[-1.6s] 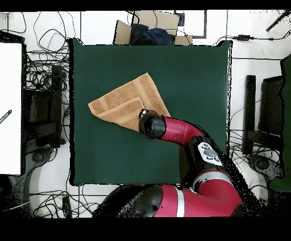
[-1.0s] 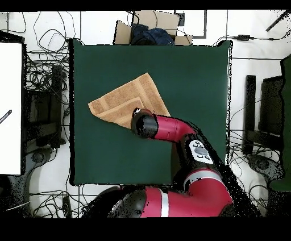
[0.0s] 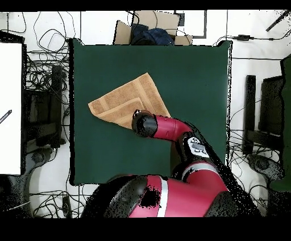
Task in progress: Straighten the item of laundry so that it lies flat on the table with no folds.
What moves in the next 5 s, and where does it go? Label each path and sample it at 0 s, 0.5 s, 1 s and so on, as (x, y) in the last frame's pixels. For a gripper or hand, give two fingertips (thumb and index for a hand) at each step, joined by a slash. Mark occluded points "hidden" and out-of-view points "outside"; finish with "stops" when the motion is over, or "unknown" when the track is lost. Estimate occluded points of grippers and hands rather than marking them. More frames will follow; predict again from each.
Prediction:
gripper: (141, 114)/(149, 116) (140, 114)/(148, 116) (141, 112)/(149, 114) (143, 104)/(152, 106) (145, 95)/(154, 98) (142, 89)/(150, 91) (135, 89)/(144, 91) (140, 92)/(148, 94) (141, 94)/(149, 97) (136, 91)/(144, 93) (136, 89)/(144, 91)

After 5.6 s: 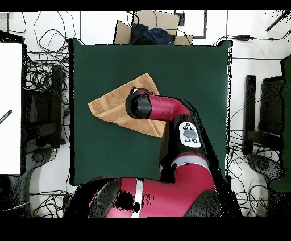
gripper: (141, 90)/(149, 92) (139, 98)/(147, 100) (137, 104)/(145, 106) (136, 104)/(144, 106) (136, 105)/(144, 107) (136, 104)/(144, 107) (140, 104)/(140, 104) (140, 104)/(140, 104) (142, 101)/(142, 101) (148, 95)/(148, 95) (140, 108)/(140, 108)

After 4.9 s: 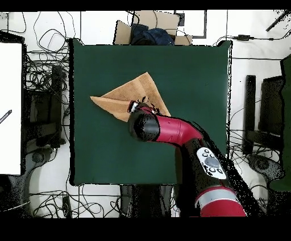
tan towel: (136, 104) (135, 105) (135, 107) (132, 112) (130, 115) stops
human hand: outside outside (270, 45)/(256, 62) (286, 81)/(283, 97) outside outside outside outside outside outside outside
gripper: (142, 104)/(142, 104) (137, 117)/(137, 117) (128, 129)/(128, 129) (119, 138)/(119, 138) (112, 139)/(122, 140) (112, 139)/(122, 140) (115, 134)/(124, 137) (120, 130)/(129, 133) (123, 127)/(132, 130) (130, 121)/(138, 125) (132, 120)/(140, 123)

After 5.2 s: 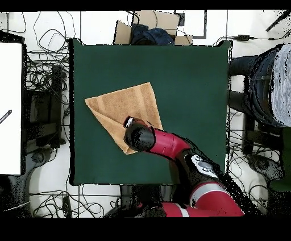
gripper: (132, 119)/(139, 123) (133, 117)/(141, 121) (133, 117)/(140, 121) (133, 119)/(140, 122) (133, 122)/(141, 124) (133, 122)/(141, 124) (134, 122)/(142, 125) (133, 124)/(141, 126) (132, 125)/(140, 128) (130, 124)/(138, 127) (125, 128)/(133, 130)

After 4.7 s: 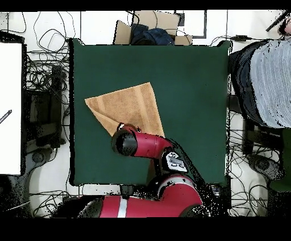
tan towel: (129, 115) (129, 115) (129, 115) (129, 115) (129, 115) (129, 115) (129, 116) (128, 116) (126, 118) (126, 121) (126, 121)
gripper: (128, 125)/(136, 127) (125, 129)/(133, 131) (129, 132)/(136, 134) (129, 132)/(137, 134) (131, 132)/(131, 132) (131, 133)/(131, 133) (126, 133)/(126, 133) (123, 133)/(123, 133) (109, 135)/(109, 135) (104, 137)/(112, 139) (99, 137)/(107, 140)

